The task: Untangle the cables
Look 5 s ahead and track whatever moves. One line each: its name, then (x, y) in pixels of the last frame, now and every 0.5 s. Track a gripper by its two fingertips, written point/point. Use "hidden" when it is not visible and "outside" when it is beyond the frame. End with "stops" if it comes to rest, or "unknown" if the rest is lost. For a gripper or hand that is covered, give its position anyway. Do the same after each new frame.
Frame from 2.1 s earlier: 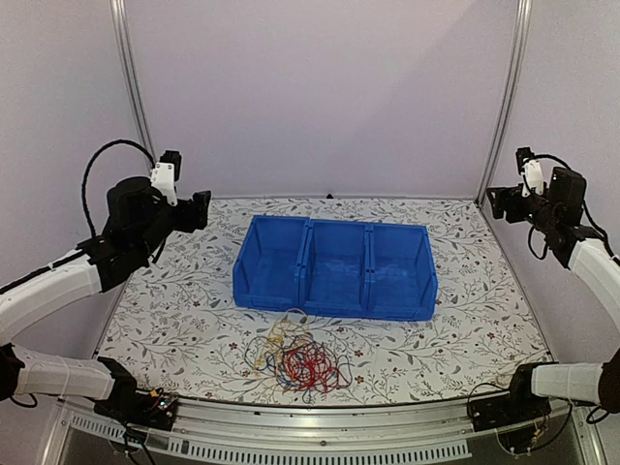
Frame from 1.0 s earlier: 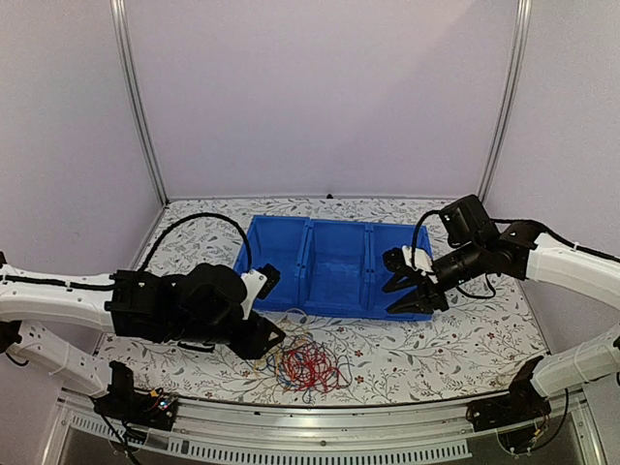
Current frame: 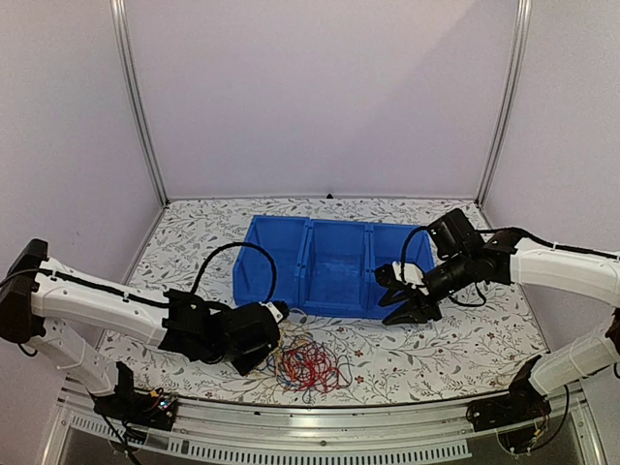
yellow cable: (278, 344) (278, 344) (283, 326) (282, 309) (285, 310) (291, 312) (320, 265) (367, 179) (427, 186) (434, 217) (437, 218)
robot's left gripper: (250, 336)/(263, 351) (261, 325)/(264, 330) (263, 295)/(264, 295) (258, 267)/(259, 268) (264, 268)/(265, 269) (269, 268)/(286, 282) (272, 305)/(273, 306) (274, 319)/(275, 320) (273, 326)/(274, 327) (291, 312)/(308, 325) (345, 295)/(361, 314)
robot's right gripper: (385, 322)/(381, 305) (385, 319)/(383, 302) (376, 293)/(374, 273) (309, 260)/(303, 239) (287, 288)/(282, 276) (278, 278)/(278, 278) (307, 194)/(307, 194) (422, 58)/(422, 58) (495, 4)/(495, 4) (478, 52)/(478, 52) (486, 60)/(486, 60)

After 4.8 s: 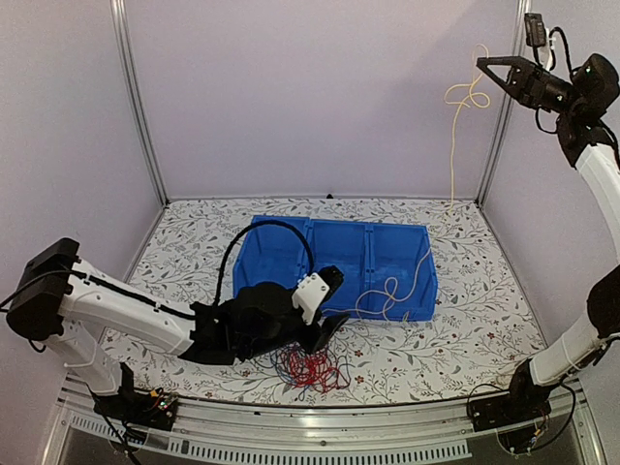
yellow cable: (437, 218) (438, 217) (439, 217) (440, 216) (442, 214) (436, 208) (417, 195) (414, 210) (423, 240) (417, 246) (417, 249)
robot's left gripper: (329, 296)/(348, 316) (344, 291)/(356, 307) (367, 298)/(371, 305) (354, 304)/(357, 308) (358, 287)/(367, 297) (340, 304)/(340, 304) (263, 343)/(263, 344) (261, 343)/(264, 344) (285, 296)/(305, 311) (391, 205)/(418, 227) (420, 219)/(438, 239)
robot's right gripper: (480, 63)/(480, 63) (486, 61)/(486, 61) (489, 59)/(489, 59) (492, 57)/(492, 57) (496, 54)/(496, 54) (511, 44)/(511, 44) (535, 13)/(535, 13) (527, 36)/(527, 36) (498, 68)/(498, 68) (485, 71)/(484, 71) (486, 77)/(486, 77)

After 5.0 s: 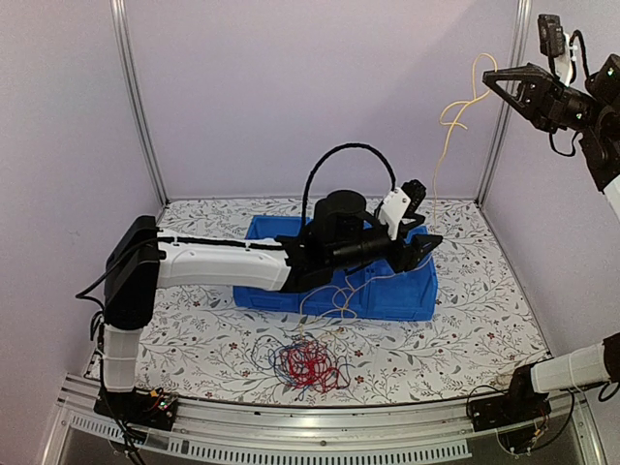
yellow cable: (418, 249) (412, 250) (369, 244) (310, 230) (330, 237) (327, 228) (317, 213) (305, 228) (216, 172) (153, 169) (68, 170)
red cable: (312, 366) (312, 366) (312, 366) (312, 366) (312, 366) (312, 366) (312, 366) (312, 366) (310, 364) (313, 357) (320, 355)
robot's left gripper: (422, 219)/(439, 239) (430, 234)/(431, 235) (375, 162)/(376, 162) (348, 132)/(349, 132) (355, 127)/(356, 128) (357, 117)/(358, 118) (357, 85)/(359, 86) outside outside outside outside
robot's right gripper: (486, 78)/(486, 78) (482, 83)/(482, 83) (442, 177)/(441, 171) (374, 246)/(374, 232) (348, 286)/(341, 270) (338, 292)/(327, 277) (310, 328)/(306, 323) (303, 345)/(302, 345) (311, 361)/(311, 359) (318, 354)/(318, 350) (331, 350)/(331, 343)

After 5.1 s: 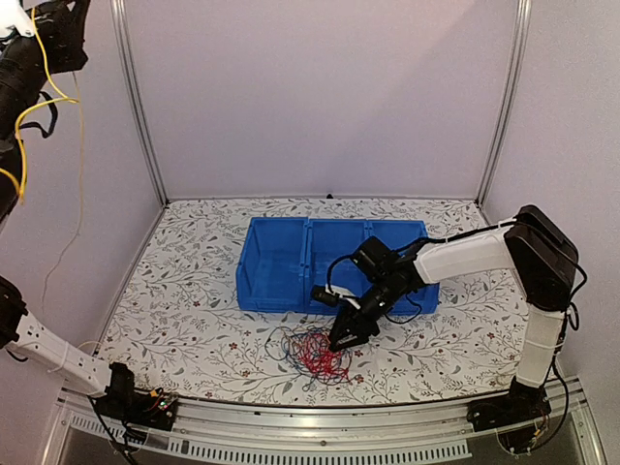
yellow cable: (56, 170) (194, 167) (247, 165) (255, 217) (266, 254) (276, 271) (274, 268) (275, 266) (268, 269) (261, 269) (259, 268)
robot's left gripper: outside (187, 41)/(188, 42) (238, 31)/(239, 31) (252, 147)/(253, 147) (259, 194)/(260, 194) (267, 225)/(277, 228) (249, 228)/(268, 235) (260, 227)/(277, 233) (255, 238)/(270, 239) (258, 227)/(272, 227) (258, 224)/(272, 223)
robot's right gripper: (332, 348)/(332, 339) (351, 321)/(347, 297) (395, 297)/(398, 276) (399, 290)/(402, 269) (399, 292)/(402, 271) (400, 291)/(404, 270) (397, 290)/(400, 270) (313, 261)/(318, 238) (263, 268)/(269, 243) (253, 263)/(260, 239) (244, 259)/(254, 236)

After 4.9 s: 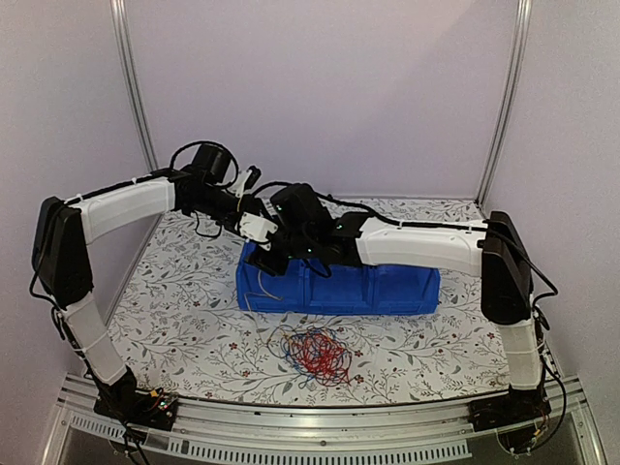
yellow cable: (260, 268) (258, 268) (256, 266) (253, 264) (276, 251) (280, 264) (278, 275) (273, 283) (272, 284) (272, 283) (272, 278)
robot's left gripper: (258, 224)/(272, 224) (258, 221)/(272, 219) (258, 224)/(272, 223) (257, 226)/(272, 225) (253, 222)/(267, 221) (240, 209)/(253, 207) (221, 194)/(234, 190) (221, 194)/(234, 190) (248, 243)/(264, 247) (243, 310)/(261, 313) (258, 315)/(260, 315)
robot's right gripper: (246, 259)/(255, 236) (232, 250)/(242, 227) (223, 227)/(229, 217) (234, 208)/(234, 208) (292, 182)/(292, 182) (277, 225)/(277, 225) (268, 237)/(270, 234) (273, 244)/(282, 225) (349, 255)/(355, 239) (398, 238)/(405, 223) (396, 244)/(403, 228)

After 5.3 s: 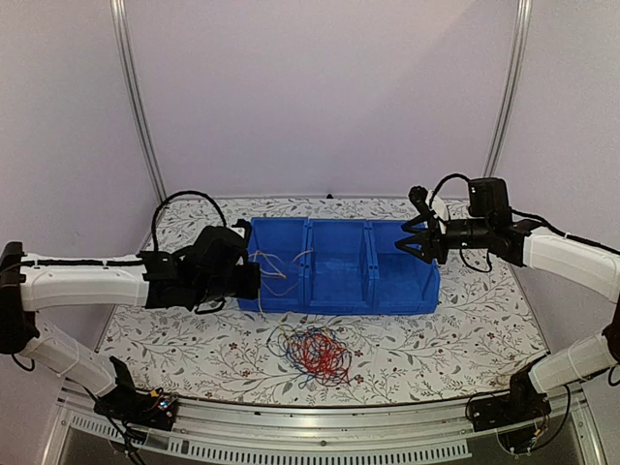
yellow cable: (271, 275) (271, 251) (273, 223) (277, 257) (279, 271) stops
robot's left gripper: (258, 276)/(259, 276) (254, 225)/(255, 225) (259, 170)/(260, 170) (268, 232)/(269, 232) (264, 234)/(280, 238) (278, 230)/(290, 238) (287, 249)/(295, 259) (296, 244)/(298, 247) (281, 244)/(281, 245) (281, 237)/(291, 248) (293, 241)/(295, 243)
robot's right gripper: (396, 245)/(403, 228) (397, 245)/(403, 229) (396, 250)/(401, 233) (396, 254)/(401, 237) (396, 259)/(400, 242) (395, 263)/(399, 246) (395, 264)/(399, 247) (395, 265)/(398, 248) (394, 268)/(398, 252) (393, 269)/(396, 253) (392, 273)/(395, 257)

